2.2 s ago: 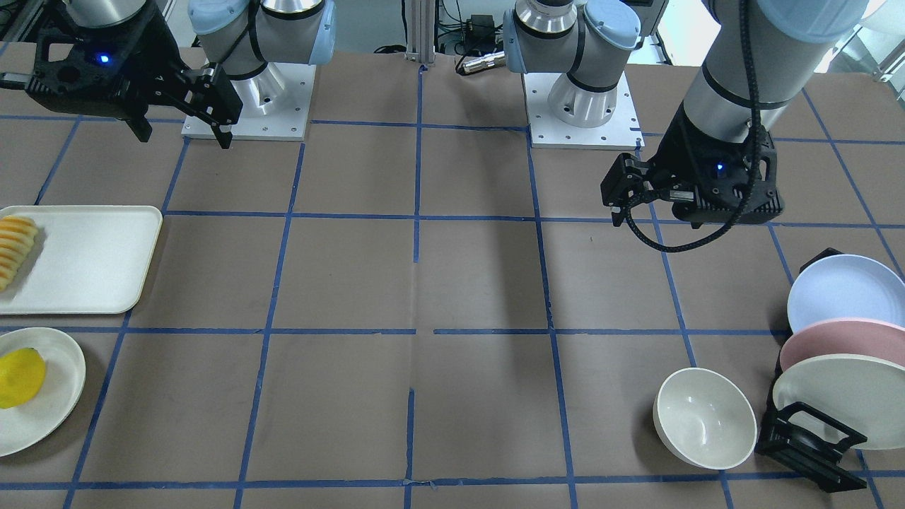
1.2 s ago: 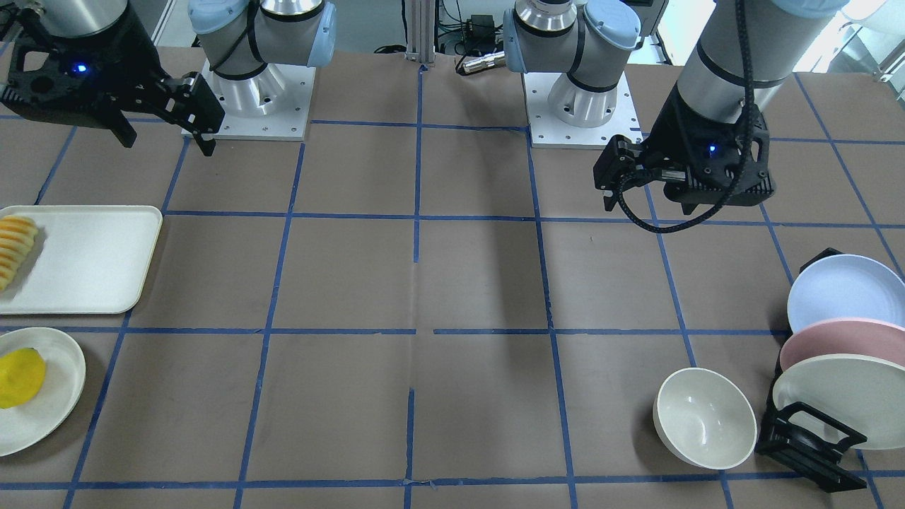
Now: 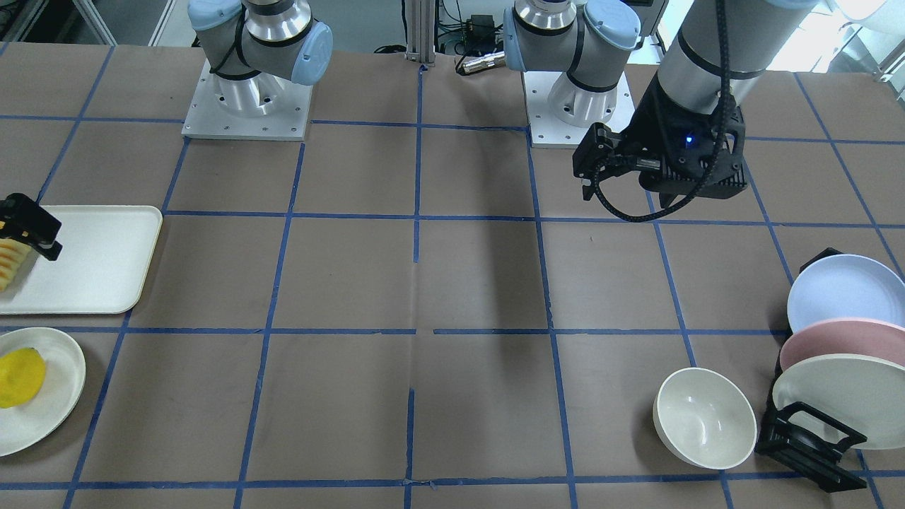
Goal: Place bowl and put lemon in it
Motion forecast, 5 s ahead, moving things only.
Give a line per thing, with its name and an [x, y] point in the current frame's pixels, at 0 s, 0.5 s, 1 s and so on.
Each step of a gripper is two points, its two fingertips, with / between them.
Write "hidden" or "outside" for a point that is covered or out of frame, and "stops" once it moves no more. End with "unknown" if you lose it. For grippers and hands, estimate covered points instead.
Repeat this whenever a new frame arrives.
white bowl: [704, 418] [704, 418] [704, 418] [704, 418] [704, 418] [704, 418] [704, 418] [697, 417] [681, 412] [665, 407] [550, 388]
yellow lemon: [17, 378] [17, 378] [17, 378] [17, 378] [17, 378] [16, 376] [6, 347] [14, 323] [46, 306] [79, 288] [140, 280]
robot's left gripper: [659, 206]/[589, 200] [728, 294]/[661, 286] [772, 354]/[711, 352] [772, 377]/[715, 377] [776, 387]/[722, 389] [774, 405]/[721, 406] [759, 410]/[710, 411] [734, 414]/[724, 414] [730, 415]/[730, 415] [704, 412]/[704, 412] [601, 401]/[601, 401]
robot's right gripper: [55, 261]/outside [19, 318]/outside [19, 344]/outside [34, 366]/outside [48, 375]/outside [35, 374]/outside [6, 355]/outside [22, 317]/outside [65, 291]/[23, 284] [109, 281]/[68, 273] [174, 274]/[133, 264]

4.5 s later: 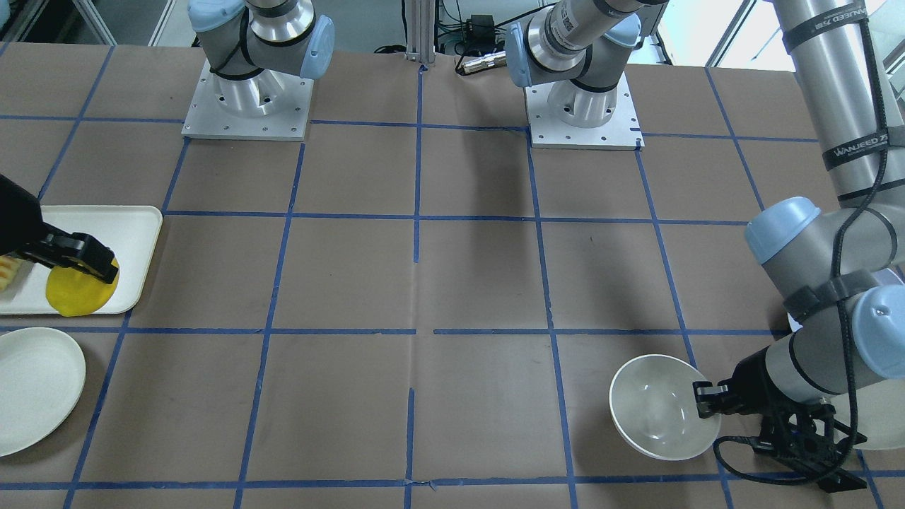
white bowl: [665, 407] [544, 387] [459, 367] [438, 346] [417, 325] stops
yellow lemon: [81, 287] [143, 280] [195, 281] [229, 297] [263, 313] [304, 318] [343, 319] [371, 320] [393, 320] [416, 320] [417, 320]
robot's left gripper: [702, 411]/[702, 411] [594, 399]/[594, 399] [476, 371]/[476, 371] [455, 343]/[455, 343] [456, 331]/[456, 331] [460, 331]/[453, 330] [509, 342]/[463, 338] [600, 317]/[543, 317] [656, 245]/[588, 246] [670, 225]/[597, 226] [671, 222]/[599, 224]
robot's right gripper: [112, 281]/[71, 272] [177, 274]/[135, 263] [239, 268]/[198, 258] [266, 276]/[226, 268] [290, 305]/[251, 298] [332, 310]/[293, 305] [365, 308]/[326, 304] [413, 310]/[376, 308] [430, 311]/[396, 310] [437, 311]/[397, 311] [422, 306]/[366, 304]

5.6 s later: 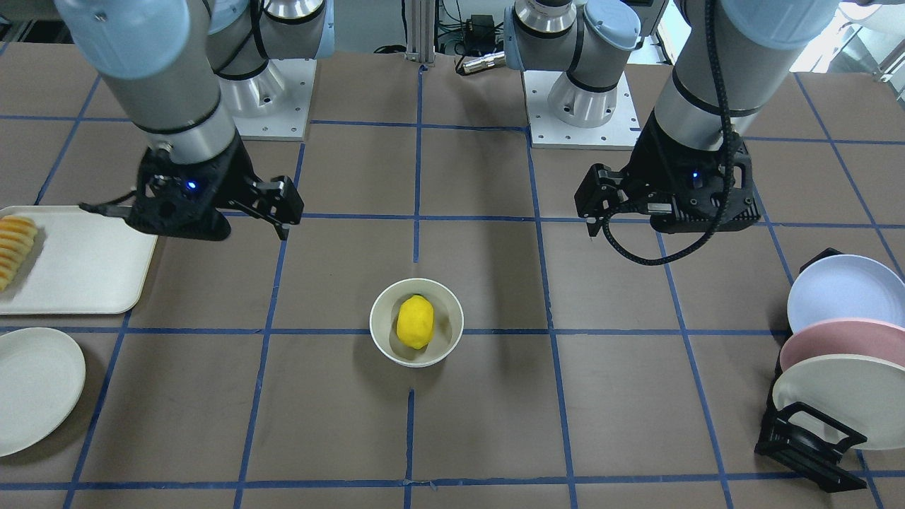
robot's right gripper: [286, 239]/[218, 233] [243, 157]/[172, 147] stops

